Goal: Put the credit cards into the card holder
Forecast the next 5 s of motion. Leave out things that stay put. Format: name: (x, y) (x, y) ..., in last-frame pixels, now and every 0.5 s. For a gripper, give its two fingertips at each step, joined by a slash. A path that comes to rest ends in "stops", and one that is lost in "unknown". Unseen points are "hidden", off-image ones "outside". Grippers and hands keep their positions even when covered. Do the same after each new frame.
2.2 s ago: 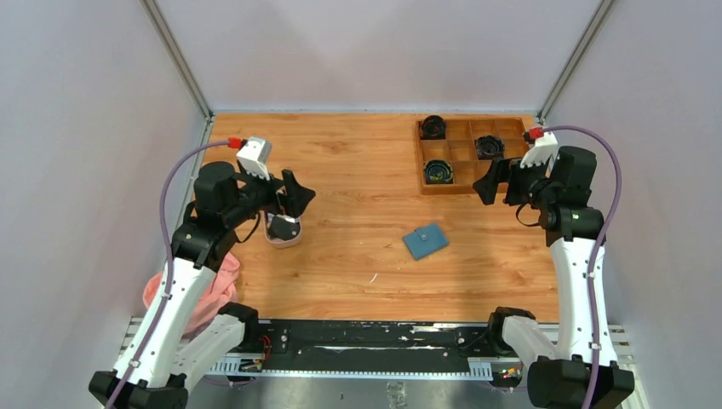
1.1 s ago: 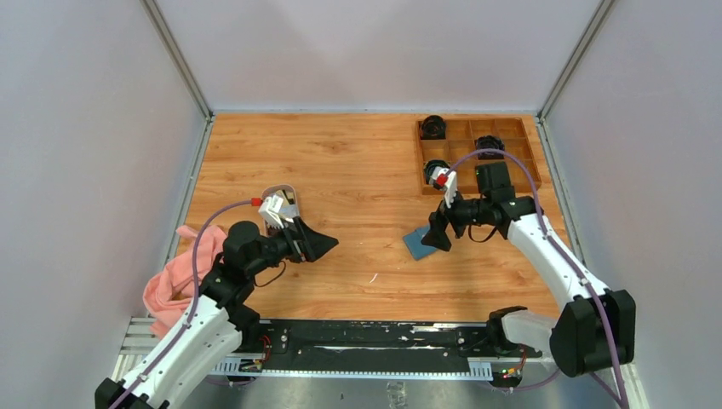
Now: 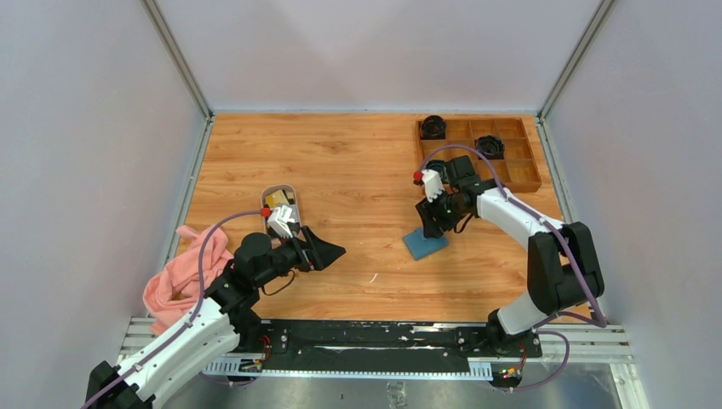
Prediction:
blue card holder: (425, 241) (424, 242) (422, 243) (418, 246) (407, 250) (399, 253) (400, 253) (399, 252) hidden hidden hidden
robot's left gripper: (327, 248)/(344, 248) (330, 249)/(345, 248) (335, 250)/(349, 249) (338, 250)/(353, 251) (339, 250)/(354, 252) (336, 251)/(350, 252) (335, 256)/(350, 256) (373, 251)/(399, 259) (371, 256)/(400, 266) (376, 257)/(404, 268) (387, 258)/(417, 268)
robot's right gripper: (425, 235)/(435, 226) (418, 239)/(426, 230) (419, 235)/(420, 233) (416, 236)/(417, 235) (410, 237)/(411, 235) (375, 266)/(373, 251) (395, 263)/(390, 240) (424, 230)/(431, 213) (429, 223)/(439, 207) stops

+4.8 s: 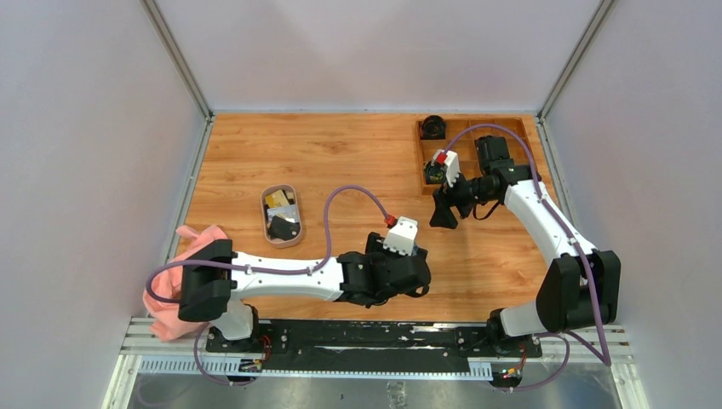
blue card holder: hidden hidden (399, 252) (395, 248) (387, 253) (385, 252) (381, 252) (378, 254) (376, 257) stops
robot's left gripper: (383, 256)/(414, 266) (395, 255)/(426, 264) (395, 249)/(420, 257) (397, 254)/(401, 255) (381, 257)/(382, 257) (372, 252)/(372, 252) (364, 253)/(364, 253) (357, 259)/(357, 259) (353, 263)/(354, 263) (343, 259)/(355, 259) (366, 255)/(368, 255)
robot's right gripper: (430, 223)/(441, 207) (431, 223)/(442, 207) (433, 222)/(444, 206) (434, 222)/(444, 206) (428, 225)/(437, 211) (419, 234)/(425, 220) (401, 254)/(402, 251) (390, 256)/(390, 254) (368, 248)/(368, 247) (365, 260)/(366, 257) (366, 261)/(368, 257)

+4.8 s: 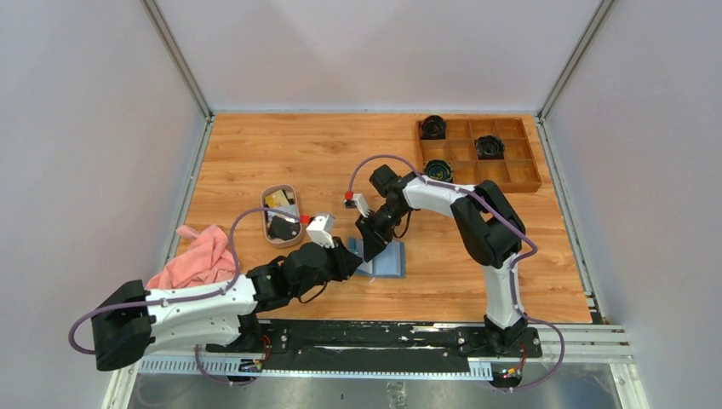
robot's left gripper: (358, 257)/(361, 257) (363, 260)/(363, 260) (362, 261)/(362, 261) (364, 262)/(365, 262) (366, 265)/(367, 265) (366, 265)/(370, 266) (368, 265)/(375, 265) (368, 266)/(378, 267) (369, 266)/(382, 267) (372, 264)/(390, 265) (373, 263)/(391, 265)
robot's right gripper: (365, 261)/(366, 257) (371, 259)/(372, 256) (380, 257)/(381, 253) (393, 255)/(393, 250) (396, 254)/(396, 250) (399, 252)/(399, 247) (403, 259)/(402, 253) (396, 253)/(397, 250) (394, 258)/(394, 256) (391, 259)/(392, 258) (388, 261)/(388, 260)

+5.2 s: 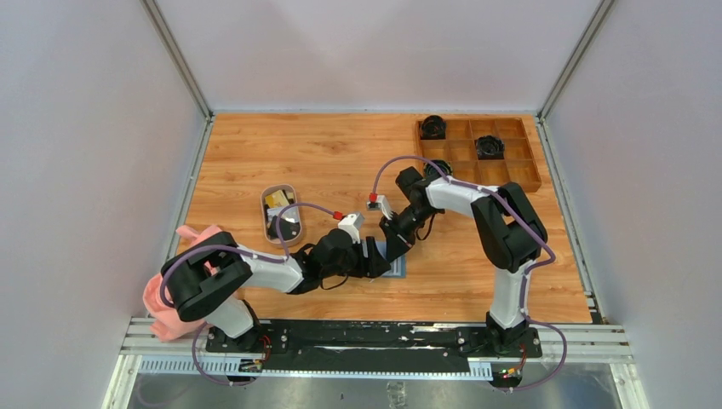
robot's right gripper: (387, 261)/(387, 260) (385, 261)/(385, 260) (393, 253)/(393, 251) (396, 255)/(398, 251) (401, 250)/(404, 245) (399, 251)/(401, 246) (398, 253)/(400, 248) (395, 255)/(397, 252) (393, 256)/(395, 254) (387, 254)/(390, 253) (385, 252)/(388, 251)

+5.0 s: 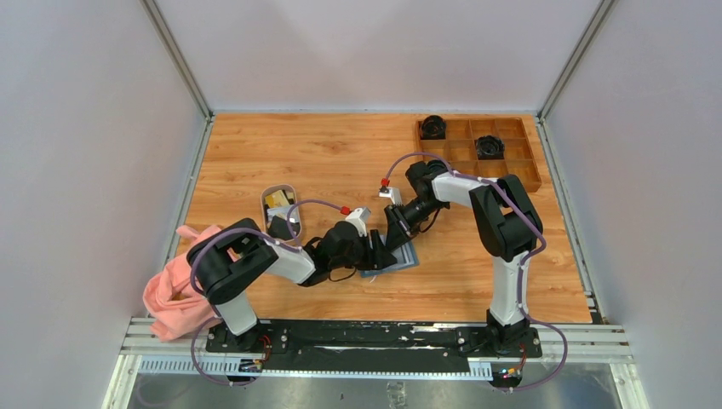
robot's left gripper: (384, 260)/(395, 260) (388, 259)/(391, 259) (388, 259)/(391, 258) (388, 259)/(391, 258) (387, 259)/(391, 259) (386, 259)/(392, 259) (383, 259)/(395, 259) (373, 260)/(393, 261) (372, 259)/(390, 260) (371, 259)/(378, 259) (371, 259)/(380, 259)
robot's right gripper: (385, 252)/(388, 251) (388, 248)/(390, 246) (398, 241)/(401, 238) (401, 244)/(405, 240) (397, 243)/(402, 240) (392, 246)/(396, 246) (390, 247)/(394, 247) (383, 247)/(386, 249) (368, 244)/(370, 247) (373, 237)/(375, 238) (378, 247)/(378, 246)

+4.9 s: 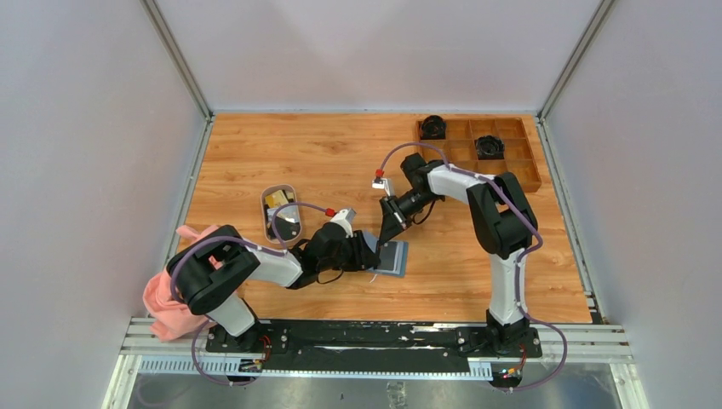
robot's left gripper: (371, 259)/(379, 259) (362, 256)/(371, 255) (333, 248)/(345, 248) (284, 206)/(319, 212) (268, 200)/(303, 199) (270, 217)/(298, 205) (276, 215)/(294, 204) (273, 227)/(289, 213) (278, 231)/(293, 217) (287, 220)/(287, 220) (279, 226)/(289, 216)
robot's right gripper: (379, 243)/(380, 243) (377, 252)/(378, 251) (381, 247)/(382, 246) (391, 225)/(392, 214) (396, 242)/(395, 224) (410, 231)/(412, 215) stops

